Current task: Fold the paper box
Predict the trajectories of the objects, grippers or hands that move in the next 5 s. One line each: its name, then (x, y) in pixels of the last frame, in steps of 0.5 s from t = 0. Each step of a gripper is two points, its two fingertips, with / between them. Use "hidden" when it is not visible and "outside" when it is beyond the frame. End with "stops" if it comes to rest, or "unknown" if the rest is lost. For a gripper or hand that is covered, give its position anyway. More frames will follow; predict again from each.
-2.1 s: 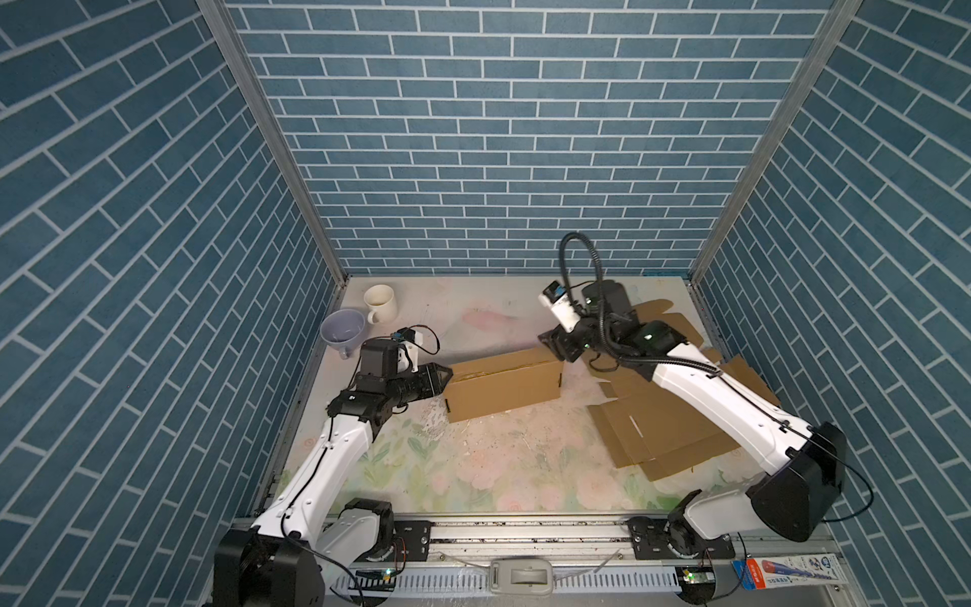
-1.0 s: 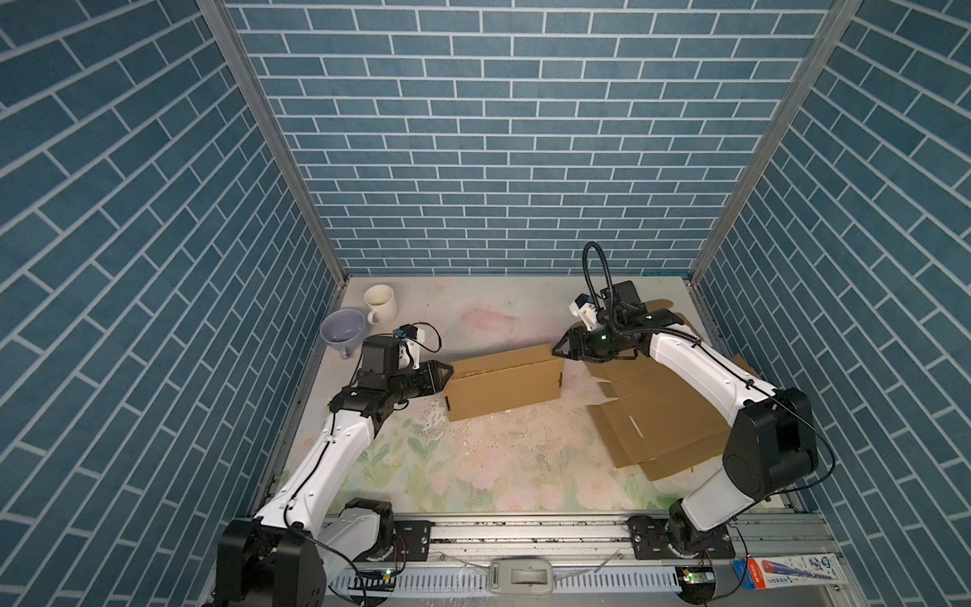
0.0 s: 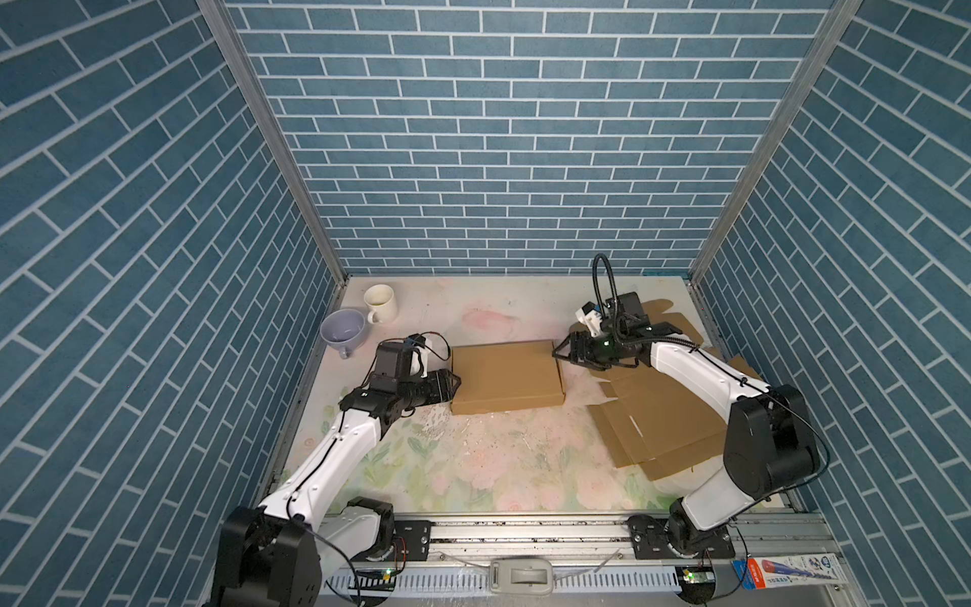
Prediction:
closed brown cardboard box: (507, 376) (505, 379) (446, 378) (410, 376) stops
foldable cardboard box blank with flaps: (672, 390) (672, 390) (672, 390) (672, 390) (672, 390) (672, 390) (672, 390) (628, 373) (603, 383) stops
robot's left gripper: (439, 385)/(460, 381) (424, 366)/(451, 361) (383, 350)/(422, 342) (400, 347)/(429, 345) (465, 361)/(492, 367) (464, 365)/(491, 370) (459, 360)/(487, 365) (394, 351)/(423, 347) (393, 350)/(422, 346) (479, 349)/(504, 355) (516, 369)/(537, 376)
robot's right gripper: (555, 353)/(571, 360) (548, 368)/(566, 376) (475, 370)/(491, 375) (496, 354)/(516, 359) (592, 365)/(615, 357) (584, 366)/(602, 356) (589, 363)/(593, 359) (561, 367)/(562, 366) (544, 422)/(546, 402) (604, 368)/(626, 364) (670, 388)/(694, 407)

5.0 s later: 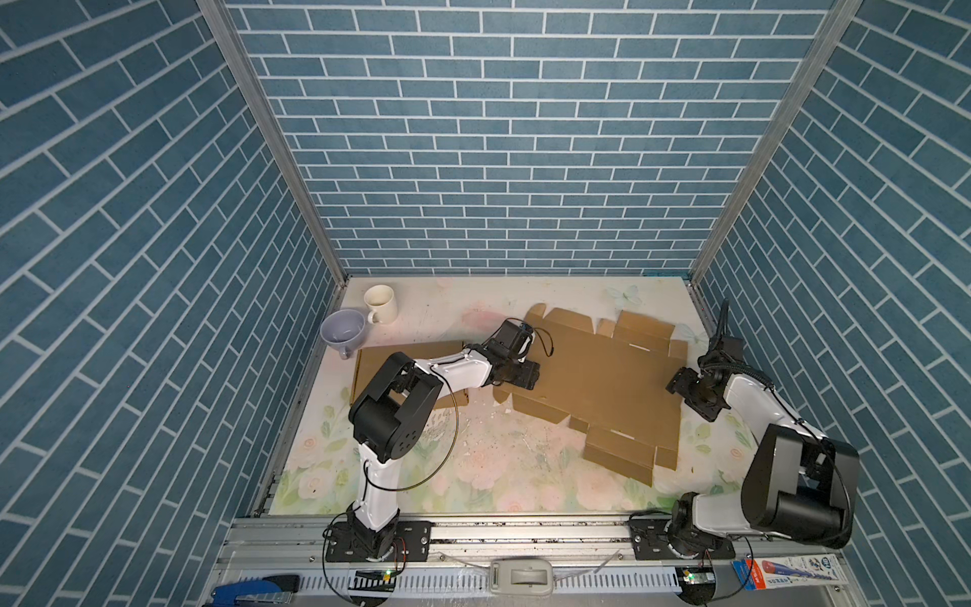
foldable cardboard box blank with flaps: (598, 385) (595, 384) (588, 386) (585, 387) (583, 388) (583, 387) (583, 380) (581, 374) stops
robot's left gripper: (516, 369)/(537, 376) (508, 379)/(530, 384) (500, 388)/(522, 392) (499, 388)/(522, 392) (499, 388)/(522, 392) (499, 395)/(522, 400) (484, 343)/(511, 352) (447, 342)/(474, 343) (453, 316)/(480, 317) (503, 294)/(529, 299) (518, 309)/(538, 311)
robot's right gripper: (670, 388)/(694, 407) (655, 388)/(672, 405) (654, 385)/(672, 402) (645, 374)/(663, 390) (642, 385)/(656, 395) (651, 388)/(651, 388) (637, 342)/(637, 342) (591, 311)/(591, 310) (580, 306)/(580, 306) stops

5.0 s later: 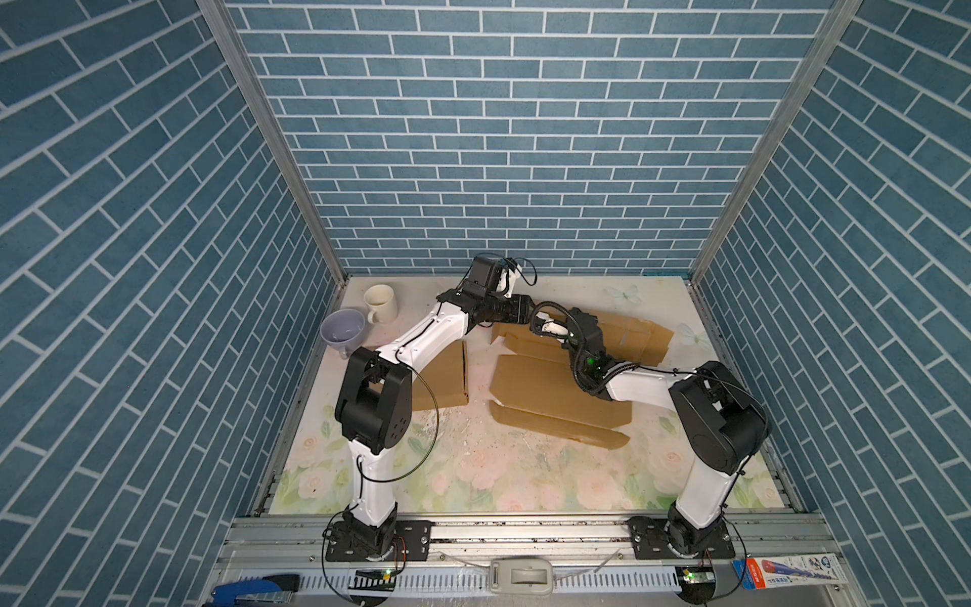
robot's left gripper: (518, 309)/(538, 311) (519, 309)/(532, 309) (462, 279)/(479, 278) (479, 310)/(498, 316) (493, 331)/(509, 342) (462, 306)/(479, 314) (476, 315)/(495, 321) (492, 337)/(510, 345) (500, 336)/(517, 344) (504, 340)/(520, 348) (510, 338)/(523, 343)

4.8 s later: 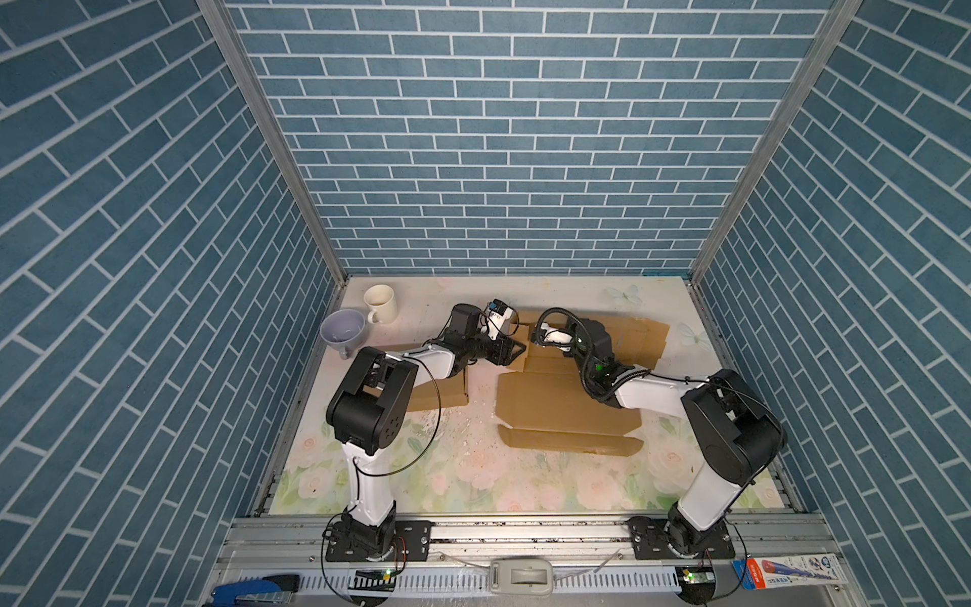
robot's left gripper: (510, 340)/(525, 347) (512, 340)/(524, 344) (512, 338)/(513, 338) (509, 341)/(510, 341) stops
robot's right gripper: (570, 317)/(570, 317) (566, 319)/(566, 318) (565, 320)/(566, 319) (558, 351)/(571, 325) (623, 320)/(647, 321) (615, 322)/(641, 329) (603, 325)/(619, 332) (635, 314)/(648, 324) (671, 314)/(679, 320) (636, 325)/(639, 327) (636, 341)/(638, 343)

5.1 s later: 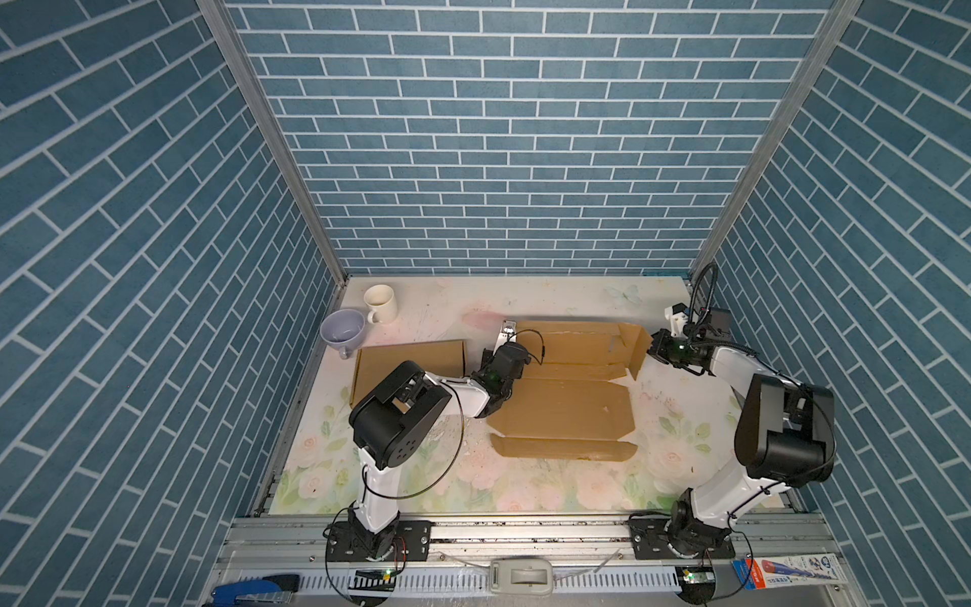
robot's right gripper: (637, 343)/(639, 344) (619, 358)/(622, 359) (612, 351)/(625, 352) (605, 336)/(609, 336) (613, 336)/(614, 336) (614, 339)/(615, 339) (610, 336)/(612, 337) (608, 333)/(608, 333) (606, 331)/(609, 331) (598, 334)/(618, 334) (621, 345)/(649, 353)

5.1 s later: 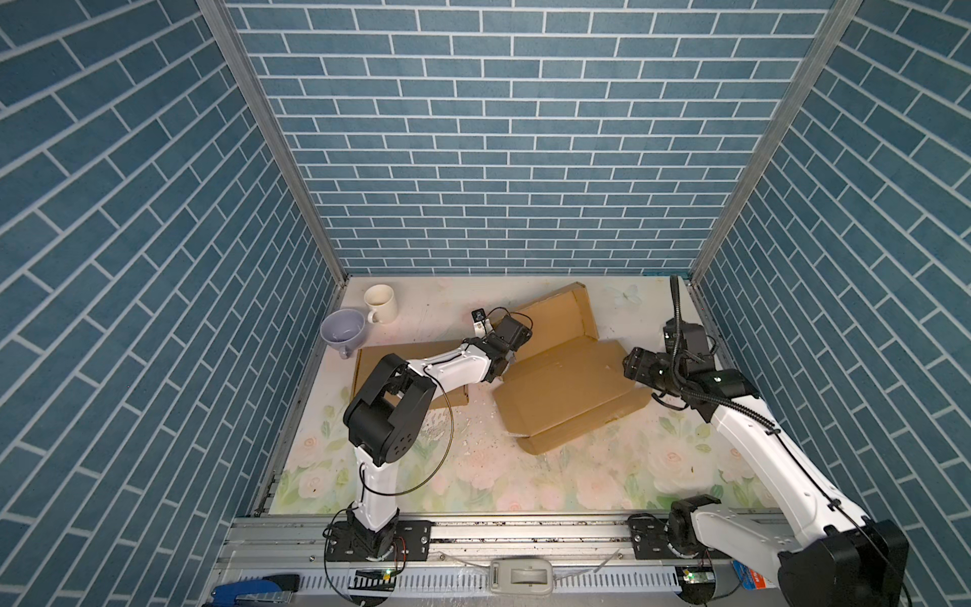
foldable cardboard box blank with flaps: (566, 372) (570, 364) (578, 358) (580, 353) (569, 357) (573, 357) (578, 360) (579, 367) stops
robot's left gripper: (489, 352)/(490, 352) (493, 356)/(493, 356) (501, 362)/(502, 361) (495, 380)/(513, 369) (487, 372)/(511, 362) (473, 354)/(499, 347) (446, 340)/(471, 336) (447, 348)/(465, 341) (479, 379)/(495, 371) (504, 386)/(517, 379) (488, 393)/(502, 382)
robot's right gripper: (624, 361)/(652, 373) (615, 411)/(636, 434) (609, 392)/(615, 400) (618, 383)/(619, 384) (621, 368)/(622, 368) (632, 351)/(633, 351) (614, 324)/(614, 324) (606, 320)/(606, 319) (602, 318)/(603, 317) (598, 317)/(598, 316) (595, 315)/(595, 315)

